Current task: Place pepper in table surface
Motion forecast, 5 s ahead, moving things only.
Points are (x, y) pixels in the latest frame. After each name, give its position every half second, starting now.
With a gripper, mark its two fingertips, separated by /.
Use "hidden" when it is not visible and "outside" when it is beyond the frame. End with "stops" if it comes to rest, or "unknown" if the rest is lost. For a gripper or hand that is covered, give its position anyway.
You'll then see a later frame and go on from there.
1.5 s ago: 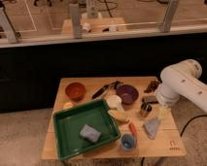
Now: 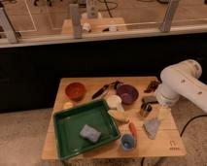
robot's right gripper: (159, 121)/(153, 97) (159, 121)/(153, 97) (159, 121)/(153, 97) (157, 123)/(149, 100) (155, 130)/(140, 109) (154, 132)/(140, 113) (149, 134)/(131, 118) (147, 137)/(127, 125) (141, 135)/(122, 125) stops

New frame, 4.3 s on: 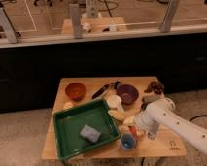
red pepper: (133, 131) (133, 131) (133, 131) (133, 131) (133, 132) (132, 133) (135, 133) (137, 129) (140, 126) (144, 125) (149, 124)
blue cup: (128, 142) (128, 142) (128, 142) (128, 142) (127, 142) (125, 144) (123, 146) stops
robot's right gripper: (142, 135)/(122, 125) (141, 135)/(121, 125) (141, 135)/(121, 125) (141, 135)/(121, 126) (136, 134)/(124, 130) (132, 132)/(130, 132) (136, 129)/(135, 129) (138, 124)/(136, 124) (140, 121)/(139, 121) (145, 119)/(144, 119) (151, 119)/(150, 118)

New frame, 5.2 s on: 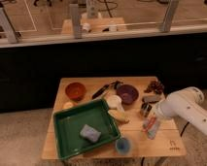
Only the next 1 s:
red pepper: (150, 124) (143, 127) (136, 132)
robot's right gripper: (152, 118)/(150, 118) (145, 120)/(144, 119) (135, 124)/(134, 124)

